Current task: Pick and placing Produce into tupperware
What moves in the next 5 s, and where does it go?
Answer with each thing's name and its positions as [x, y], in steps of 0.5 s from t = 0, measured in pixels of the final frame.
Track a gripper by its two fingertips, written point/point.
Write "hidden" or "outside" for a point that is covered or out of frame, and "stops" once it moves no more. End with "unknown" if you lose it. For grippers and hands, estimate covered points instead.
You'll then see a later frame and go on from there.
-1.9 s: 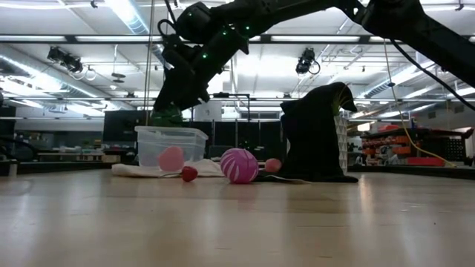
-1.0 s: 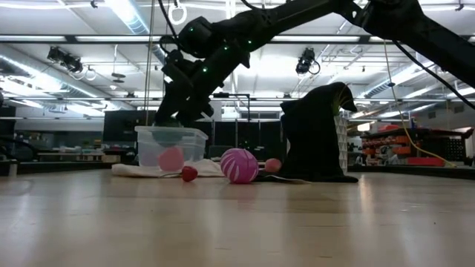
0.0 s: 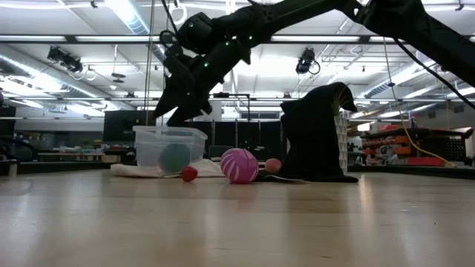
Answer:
purple striped cabbage: [239, 166] [239, 166] [239, 166] [239, 166] [239, 166] [239, 166] [240, 166] [240, 166] [236, 157] [207, 112] [180, 82]
robot's right gripper: [155, 114]/[168, 123] [222, 63]/[221, 80] [247, 129]/[235, 139] [238, 130]/[228, 144] [239, 152]/[227, 158] [261, 173]/[246, 177] [250, 178]/[237, 178] [249, 178]/[238, 178] [247, 177]/[238, 178] [204, 115]/[201, 120] [175, 80]/[183, 86]

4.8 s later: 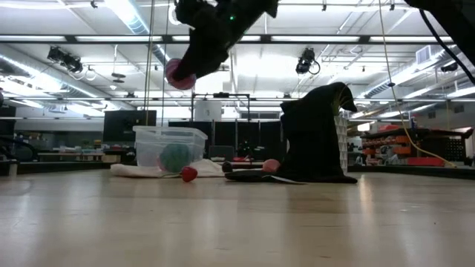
purple striped cabbage: [180, 74] [180, 90] [180, 106] [181, 122] [186, 139] [189, 153] stops
robot's left gripper: outside outside outside outside outside outside outside outside outside outside [156, 79]/[158, 70]
robot's right gripper: [177, 81]/[180, 86] [170, 81]/[181, 90] [161, 98]/[172, 107] [166, 116]/[178, 124] [170, 120]/[181, 127] [171, 122]/[184, 130] [178, 107]/[189, 116] [266, 77]/[262, 90] [328, 73]/[326, 89] [365, 82]/[358, 102] [366, 66]/[355, 89]

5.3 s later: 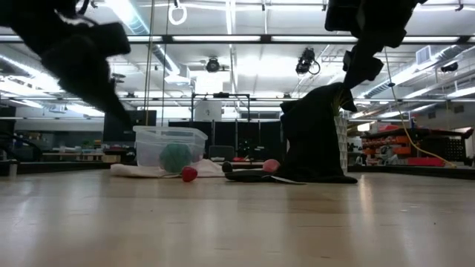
robot's left gripper: [130, 122]/[128, 120] [136, 147]/[124, 150] [162, 160]/[154, 162] [172, 160]/[168, 161] [154, 137]/[150, 137] [147, 155]/[151, 158] [173, 158]/[177, 164] [164, 160]/[169, 171] [166, 168]/[170, 178] [170, 176]/[175, 185] [170, 183]/[172, 189]
robot's right gripper: [354, 68]/[346, 91] [338, 69]/[336, 90] [337, 68]/[336, 90] [336, 68]/[336, 90] [337, 67]/[336, 90] [340, 67]/[336, 89] [339, 67]/[335, 89] [336, 65]/[333, 88] [335, 66]/[332, 88] [330, 62]/[328, 85] [330, 62]/[327, 84]

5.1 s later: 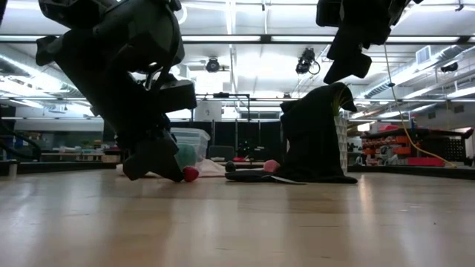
small red strawberry: [190, 174] [190, 174] [232, 99] [206, 64] [192, 65] [186, 96] [178, 121] [173, 125] [171, 131] [166, 153] [160, 165]
robot's left gripper: [170, 185]/[171, 189] [174, 180]/[174, 181] [221, 105]/[221, 105] [199, 61]/[200, 61] [187, 66]/[187, 66] [181, 102]/[181, 102] [167, 123]/[167, 123] [166, 124]/[166, 124] [164, 131]/[164, 131] [166, 133]/[166, 133] [169, 133]/[167, 133]
robot's right gripper: [330, 62]/[327, 84] [328, 63]/[326, 85] [327, 65]/[325, 86] [328, 67]/[326, 87] [328, 72]/[327, 91] [327, 72]/[326, 91] stops

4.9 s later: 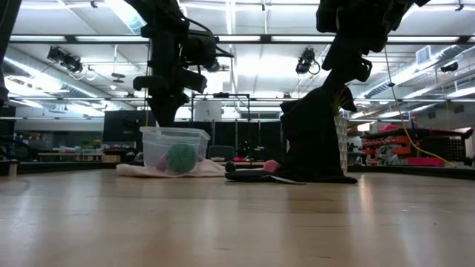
robot's left gripper: [167, 133]/[165, 133] [209, 98]/[207, 98] [237, 79]/[235, 76] [242, 114]/[240, 111] [239, 133]/[238, 130] [237, 140]/[237, 137] [235, 144]/[235, 140] [230, 166]/[230, 164] stops

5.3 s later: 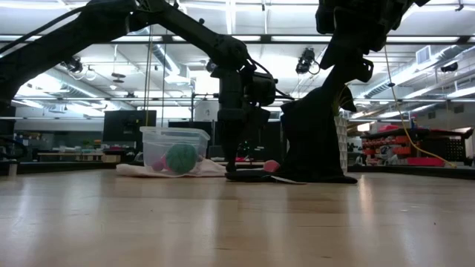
small dark berry: [231, 168] [231, 168] [231, 168] [230, 168] [224, 169] [221, 169] stops
robot's left gripper: [231, 165]/[231, 164] [231, 165]/[231, 164] [231, 164]/[231, 163] [233, 164]/[233, 163] [232, 165]/[233, 163] [225, 165]/[224, 163] [221, 172]/[218, 172] [221, 172]/[219, 173] [217, 172]/[215, 172] [234, 153]/[233, 153] [224, 160]/[223, 159]

